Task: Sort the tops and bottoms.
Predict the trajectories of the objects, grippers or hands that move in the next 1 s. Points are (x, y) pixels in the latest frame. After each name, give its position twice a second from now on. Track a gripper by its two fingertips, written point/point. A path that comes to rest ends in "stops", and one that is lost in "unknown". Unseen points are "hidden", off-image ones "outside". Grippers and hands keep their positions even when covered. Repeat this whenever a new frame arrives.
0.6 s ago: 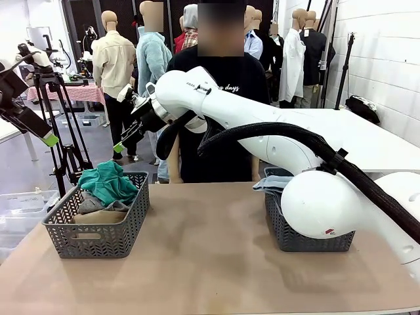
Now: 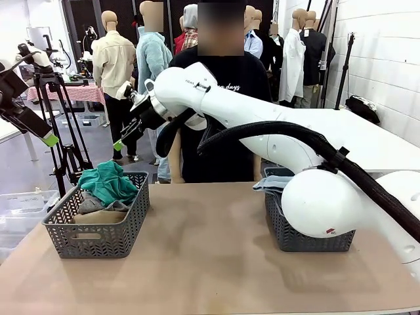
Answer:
robot's right gripper: (124, 134)/(116, 146) (133, 100)/(123, 110) (161, 85)/(148, 89)

